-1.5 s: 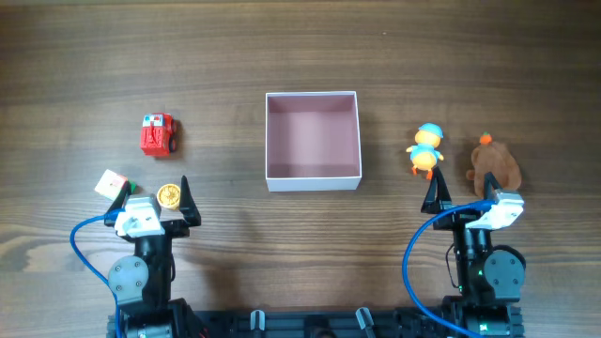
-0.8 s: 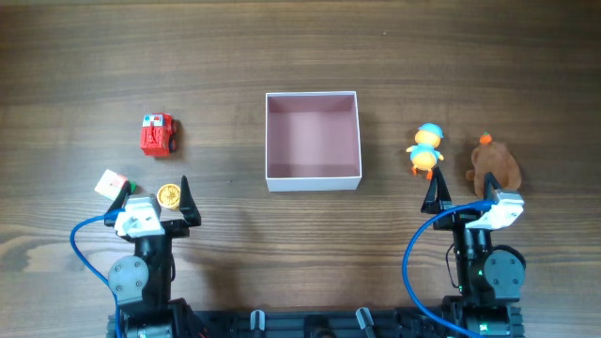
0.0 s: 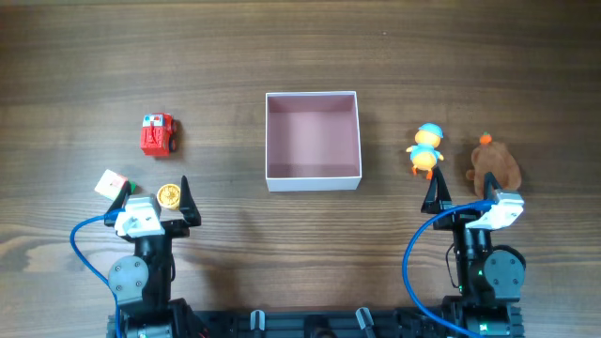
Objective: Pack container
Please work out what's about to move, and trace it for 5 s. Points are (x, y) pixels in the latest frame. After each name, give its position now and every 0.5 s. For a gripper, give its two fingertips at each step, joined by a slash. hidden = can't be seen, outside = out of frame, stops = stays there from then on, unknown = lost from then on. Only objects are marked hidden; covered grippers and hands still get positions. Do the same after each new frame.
red toy truck: (158, 134) (158, 134) (158, 134) (158, 134) (158, 134) (158, 134) (158, 134) (158, 134) (158, 134) (157, 135) (167, 122)
robot's left gripper: (130, 183)/(182, 178) (130, 182)/(182, 178) (135, 179)/(180, 171) (128, 165)/(171, 151) (131, 150)/(173, 127) (114, 164)/(154, 136) (103, 134)/(146, 110) (135, 122)/(177, 114) (138, 131)/(178, 124) (144, 141)/(174, 136) (151, 139)/(167, 137)
robot's right gripper: (438, 169)/(486, 173) (438, 169)/(485, 173) (428, 174)/(470, 179) (432, 157)/(479, 164) (425, 151)/(474, 157) (431, 150)/(481, 160) (432, 155)/(481, 164) stops

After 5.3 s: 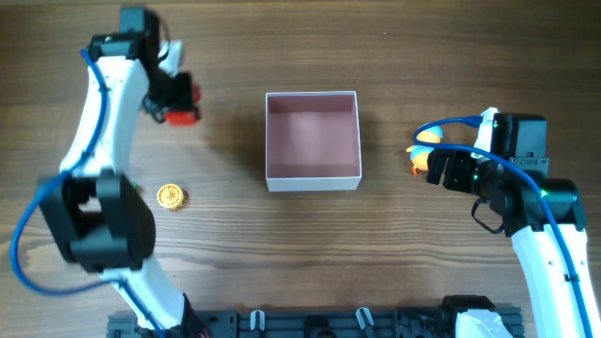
red toy truck: (182, 103) (225, 113) (268, 123) (296, 131) (298, 134) (296, 134) (286, 133) (278, 132) stops
robot's left gripper: (176, 103)/(194, 103) (289, 113)/(308, 116) (273, 120)/(291, 122) (286, 119)/(309, 122) (319, 129)/(324, 130) (323, 129)/(324, 129) (294, 119)/(294, 119) (298, 123)/(312, 130) (103, 146)/(139, 109) (110, 206)/(133, 167) (106, 202)/(126, 167)

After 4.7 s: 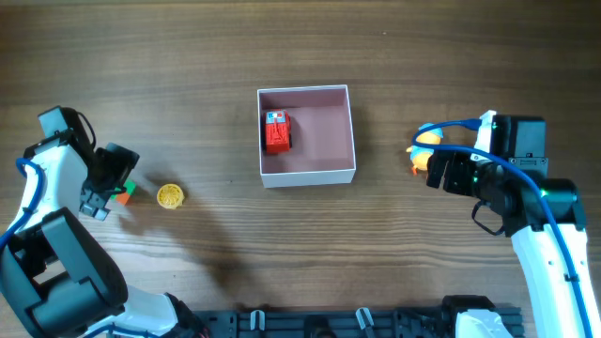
multicoloured puzzle cube: (116, 186) (116, 186) (117, 186) (120, 185) (195, 117) hidden hidden hidden hidden hidden hidden
robot's left gripper: (109, 208)/(132, 169) (108, 204)/(129, 170) (112, 198)/(126, 176) (116, 194)/(126, 178) (182, 130)/(199, 118) (288, 116)/(308, 114) (297, 129)/(316, 128) (291, 118)/(311, 118) (291, 120)/(311, 120) (290, 119)/(315, 119) (319, 108)/(332, 109)

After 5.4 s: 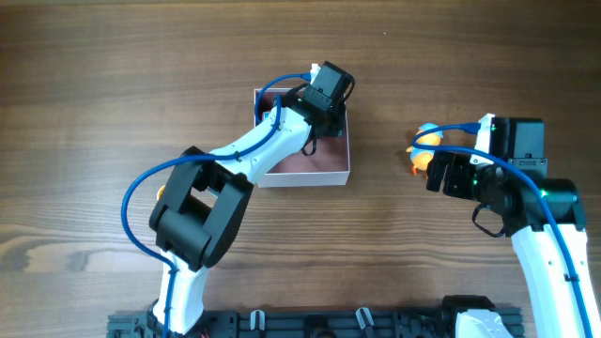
robot's left gripper: (319, 115)/(333, 117) (317, 116)/(332, 118) (326, 95)/(339, 97) (228, 92)/(243, 90) (149, 156)/(178, 143) (145, 193)/(189, 168) (137, 221)/(173, 191) (152, 208)/(190, 184) (153, 210)/(191, 186) (161, 210)/(189, 192) (168, 206)/(182, 197)
robot's right gripper: (431, 167)/(481, 176) (431, 167)/(481, 176) (431, 167)/(481, 176) (446, 147)/(498, 159) (443, 157)/(496, 165) (440, 163)/(494, 168) (435, 169)/(487, 174) stops

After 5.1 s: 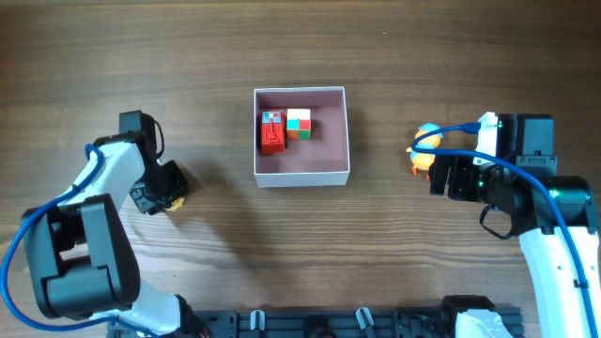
small yellow round toy: (172, 197) hidden hidden hidden (322, 126) (322, 126) (322, 126) (322, 126) (322, 126) (322, 126) hidden
yellow toy duck with blue cap: (425, 150) (425, 150) (425, 150) (425, 150) (425, 150) (425, 150) (425, 150) (425, 150) (425, 150) (411, 146) (376, 134)
robot's left gripper: (167, 207)/(183, 197) (222, 97)/(242, 93) (312, 107)/(331, 108) (313, 109)/(340, 111) (265, 96)/(304, 95) (132, 115)/(177, 89) stops
robot's right gripper: (432, 171)/(484, 176) (433, 169)/(484, 174) (433, 169)/(484, 174) (432, 170)/(484, 175) (432, 163)/(484, 168) (430, 107)/(478, 120) (410, 136)/(451, 148) (404, 147)/(445, 156) (406, 154)/(442, 160) (417, 158)/(432, 160) (416, 126)/(417, 126)

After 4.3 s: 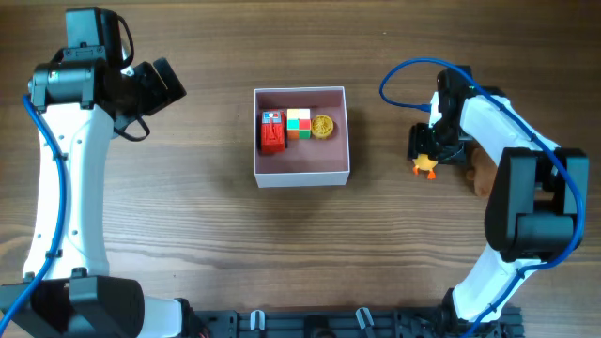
yellow toy duck with blue cap: (425, 150) (390, 139) (355, 127) (325, 126) (329, 131) stops
robot's right gripper: (411, 157)/(437, 161) (426, 151)/(427, 152) (334, 99)/(336, 99) (320, 128)/(321, 128) (317, 131)/(338, 130) (307, 111)/(340, 107) (455, 92)/(505, 121) (487, 157)/(538, 171) (465, 169)/(509, 176) (476, 172)/(494, 175) (474, 175)/(490, 178)

